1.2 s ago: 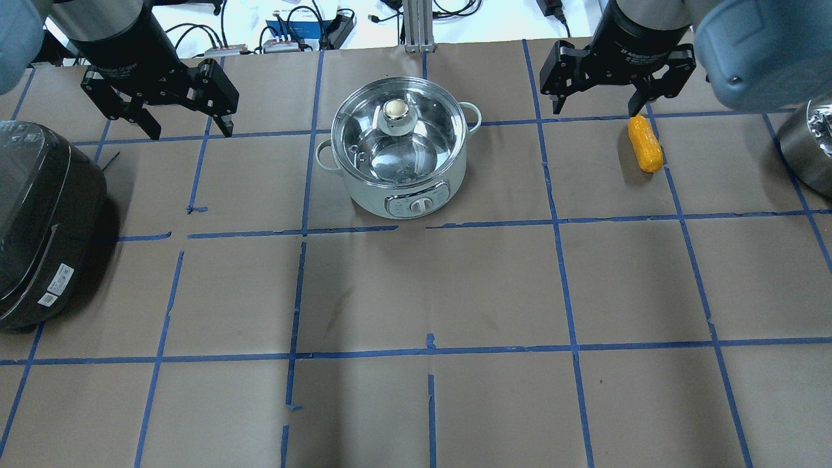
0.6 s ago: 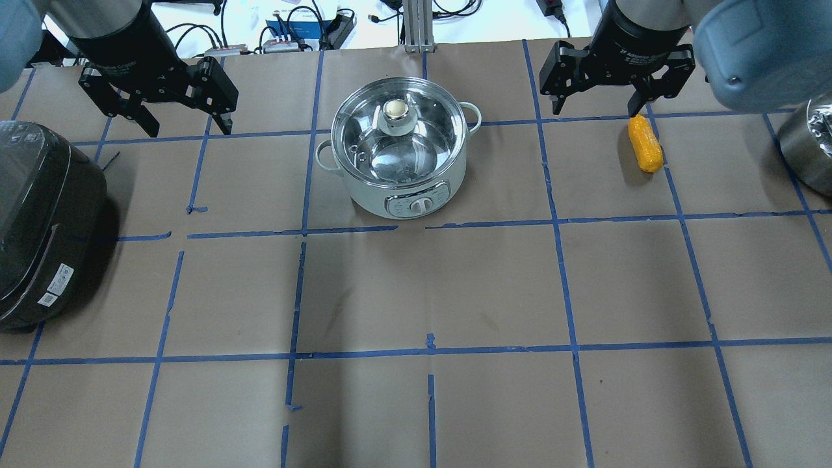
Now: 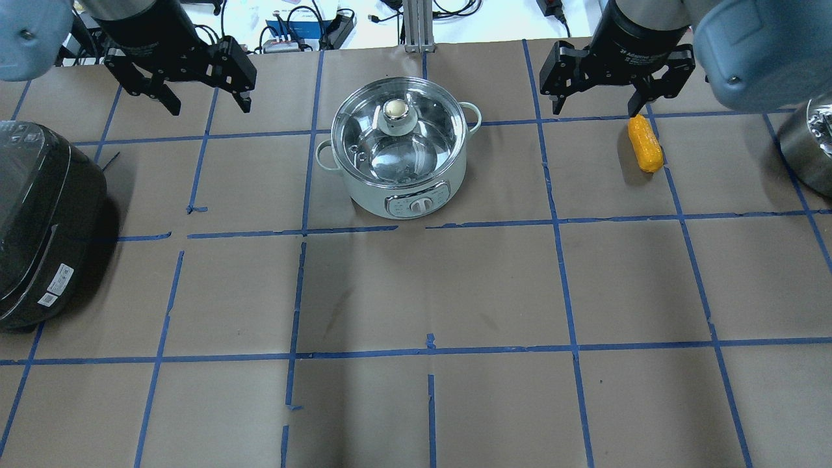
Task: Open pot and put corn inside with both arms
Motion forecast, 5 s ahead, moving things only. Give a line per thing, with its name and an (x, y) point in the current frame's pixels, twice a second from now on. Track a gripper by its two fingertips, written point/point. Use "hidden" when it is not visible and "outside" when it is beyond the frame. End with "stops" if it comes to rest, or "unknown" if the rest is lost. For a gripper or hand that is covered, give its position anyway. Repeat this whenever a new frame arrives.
glass pot lid: (399, 130) (399, 130) (399, 130) (399, 130) (395, 125) (391, 120) (378, 113) (282, 100) (233, 120) (236, 142) (242, 159)
robot's left gripper: (182, 111)/(247, 108) (271, 87)/(328, 89) (336, 86)/(388, 88) (367, 101)/(416, 102) (371, 105)/(417, 107) (382, 109)/(407, 110) (361, 87)/(390, 89) (258, 72)/(287, 72) (210, 96)/(237, 95) (213, 127)/(237, 125) (225, 145)/(248, 143)
robot's right gripper: (558, 108)/(627, 111) (558, 108)/(627, 111) (559, 108)/(628, 111) (559, 108)/(628, 111) (559, 107)/(628, 110) (560, 106)/(628, 108) (574, 101)/(645, 103) (649, 74)/(718, 77) (675, 121)/(728, 120) (656, 147)/(699, 145) (642, 146)/(681, 145)

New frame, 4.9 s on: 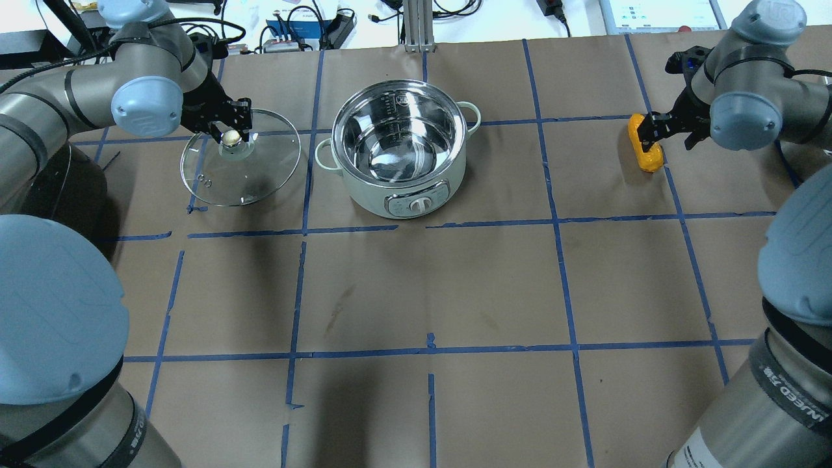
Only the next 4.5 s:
glass pot lid: (241, 157) (245, 165) (250, 172) stops
yellow corn cob: (645, 143) (647, 138) (643, 132) (549, 96) (450, 95) (399, 136) (399, 152) stops
robot's left gripper: (222, 140)/(245, 138) (223, 151)/(256, 149) (196, 125)/(244, 122) (149, 110)/(210, 108) (139, 117)/(204, 116) (166, 126)/(232, 129) (174, 129)/(240, 134) stops
robot's right gripper: (647, 146)/(687, 144) (635, 150)/(669, 149) (640, 144)/(659, 143) (579, 95)/(601, 92) (429, 108)/(452, 106) (392, 149)/(413, 145) (392, 162)/(418, 157) (398, 128)/(446, 120) (479, 93)/(541, 86) (550, 121)/(618, 117)

